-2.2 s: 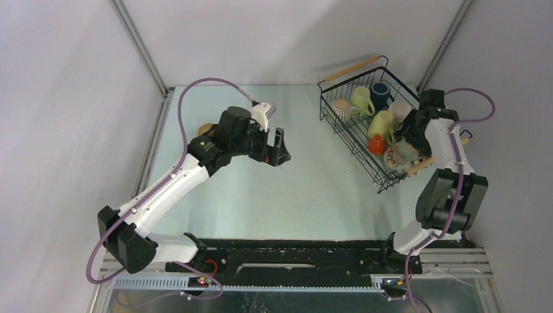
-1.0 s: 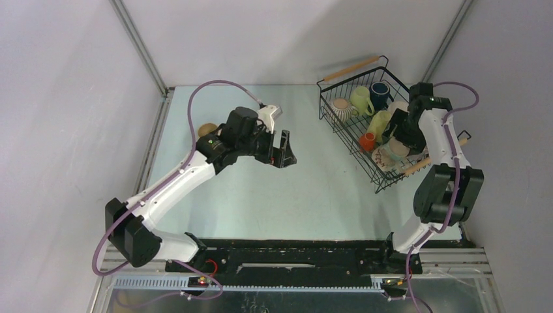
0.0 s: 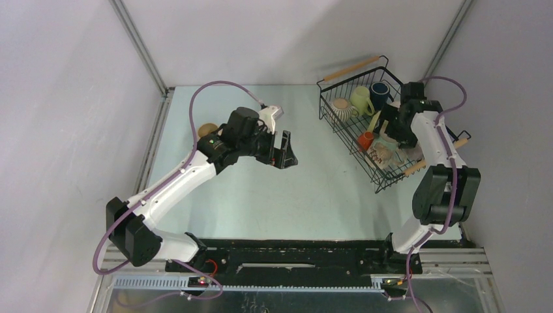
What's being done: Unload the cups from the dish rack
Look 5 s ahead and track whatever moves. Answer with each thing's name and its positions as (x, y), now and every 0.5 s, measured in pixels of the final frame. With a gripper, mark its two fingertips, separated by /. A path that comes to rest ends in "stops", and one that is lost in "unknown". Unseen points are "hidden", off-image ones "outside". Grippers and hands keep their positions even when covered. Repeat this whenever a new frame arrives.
large cream patterned mug: (384, 151) (384, 151) (384, 150) (384, 150) (384, 150) (387, 145) (390, 137) (388, 128) (377, 122) (366, 116) (355, 110)
robot's left gripper: (278, 154)/(297, 162) (279, 155)/(298, 163) (280, 156)/(298, 164) (280, 157)/(299, 165) (283, 159)/(302, 167) (294, 157)/(312, 161) (314, 143)/(331, 143) (333, 132)/(346, 126) (340, 128)/(351, 120) (343, 121)/(350, 111) (343, 111)/(343, 101)
robot's right gripper: (375, 137)/(399, 146) (374, 139)/(398, 147) (377, 134)/(401, 141) (377, 135)/(401, 141) (379, 135)/(400, 141) (382, 129)/(404, 136) (390, 121)/(412, 129) (389, 108)/(412, 117) (372, 105)/(393, 116) (365, 100)/(386, 111) (360, 88)/(375, 102)

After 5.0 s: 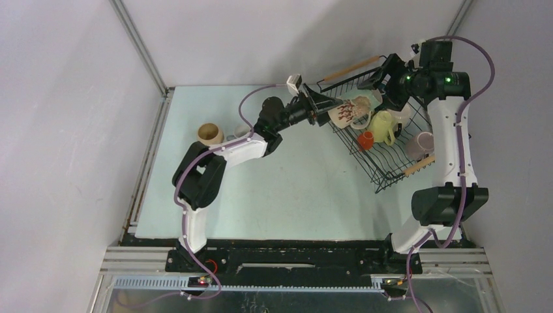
large cream patterned mug: (354, 110) (350, 106) (345, 109) (340, 112) (317, 117) (294, 121) (271, 126) (270, 130) (270, 134) stops
robot's left gripper: (343, 110)/(343, 101) (342, 103)/(342, 102) (337, 103)/(337, 103) (330, 103)/(330, 102) (318, 99)/(318, 98) (300, 103)/(300, 103) (277, 121)/(278, 121) (274, 123)/(274, 123) (282, 133)/(282, 133) (281, 137)/(281, 137) (278, 133)/(287, 135)
robot's right gripper: (360, 88)/(375, 102) (358, 83)/(368, 99) (352, 85)/(360, 103) (344, 90)/(354, 108) (342, 93)/(353, 111) (344, 98)/(358, 114) (347, 106)/(366, 118) (348, 110)/(368, 122) (347, 113)/(367, 124) (344, 117)/(365, 127) (344, 117)/(365, 128)

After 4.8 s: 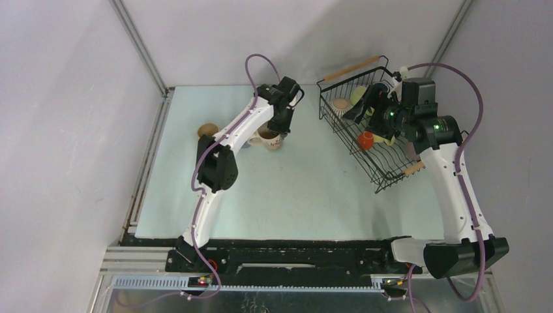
small orange cup: (365, 140) (365, 140) (365, 140) (365, 140) (365, 140) (365, 140) (365, 140) (364, 140) (363, 140) (363, 133) (363, 122)
robot's left gripper: (279, 136)/(282, 137) (275, 131)/(291, 134) (273, 113)/(297, 117) (263, 118)/(288, 124) (262, 148)/(283, 160) (259, 155)/(280, 167) (260, 157)/(280, 169) (262, 159)/(282, 171) (263, 161)/(284, 173) (268, 160)/(289, 171) (278, 157)/(299, 165)
robot's right gripper: (344, 117)/(365, 128) (344, 118)/(365, 128) (349, 119)/(372, 130) (363, 117)/(386, 129) (363, 117)/(384, 128) (362, 122)/(379, 130) (360, 128)/(375, 135) (357, 134)/(373, 141) (356, 138)/(371, 143) (359, 127)/(374, 133) (369, 116)/(385, 123)

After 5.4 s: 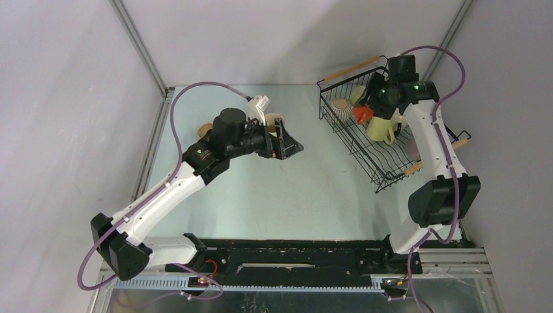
small orange cup: (363, 113) (334, 117) (306, 121) (304, 125) (302, 125) (296, 128) (270, 144) (223, 158) (200, 168) (197, 165) (195, 166)
robot's left gripper: (284, 143)/(302, 147) (288, 133)/(303, 134) (292, 125)/(303, 125) (299, 123)/(305, 122) (305, 122)/(305, 122) (302, 126)/(302, 126) (279, 140)/(279, 140) (227, 153)/(227, 153) (208, 166)/(208, 166) (204, 164)/(204, 164) (202, 165)/(202, 165)
robot's right gripper: (356, 105)/(372, 114) (313, 112)/(325, 120) (298, 114)/(308, 123) (295, 117)/(304, 126) (293, 116)/(301, 126) (291, 115)/(303, 129) (307, 118)/(323, 128) (314, 122)/(333, 129) (315, 129)/(335, 135) (316, 132)/(336, 137) (315, 134)/(336, 139)

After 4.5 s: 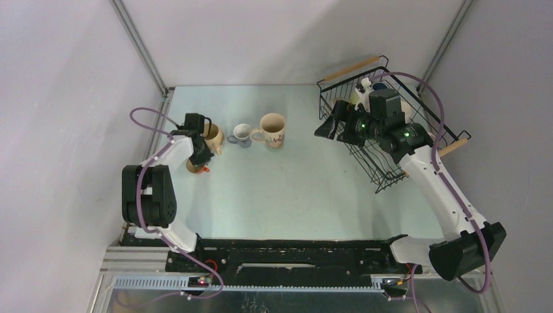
robot's left gripper: (204, 164)/(204, 164) (202, 165)/(202, 165) (198, 166)/(207, 161) (189, 152)/(209, 139) (206, 149)/(228, 140) (232, 153)/(255, 152) (250, 162)/(271, 166) (254, 166)/(273, 170) (256, 168)/(275, 172) stops
robot's right gripper: (316, 133)/(336, 138) (315, 134)/(335, 139) (313, 137)/(333, 142) (313, 137)/(334, 141) (322, 138)/(344, 144) (339, 123)/(361, 133) (365, 102)/(387, 114) (370, 107)/(393, 115) (372, 112)/(395, 118) (368, 114)/(390, 121) (361, 116)/(382, 124)

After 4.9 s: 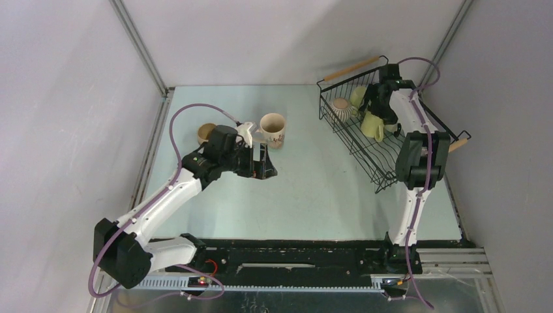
tall pale yellow mug: (373, 126) (372, 126) (372, 126) (372, 126) (373, 124) (377, 116) (358, 109) (330, 115) (306, 121) (298, 119) (293, 122)
robot's left gripper: (257, 169)/(276, 172) (257, 170)/(277, 173) (258, 171)/(277, 174) (259, 172)/(278, 175) (259, 172)/(278, 175) (263, 168)/(281, 170) (266, 158)/(284, 159) (276, 135)/(288, 134) (281, 129)/(288, 125) (285, 128)/(288, 125) (286, 127)/(288, 126)
robot's right gripper: (363, 115)/(384, 123) (363, 119)/(385, 125) (363, 119)/(384, 124) (364, 119)/(384, 123) (366, 117)/(386, 122) (372, 106)/(393, 113) (355, 98)/(377, 106) (317, 105)/(336, 113) (298, 115)/(313, 125) (289, 112)/(301, 123) (283, 115)/(292, 128)

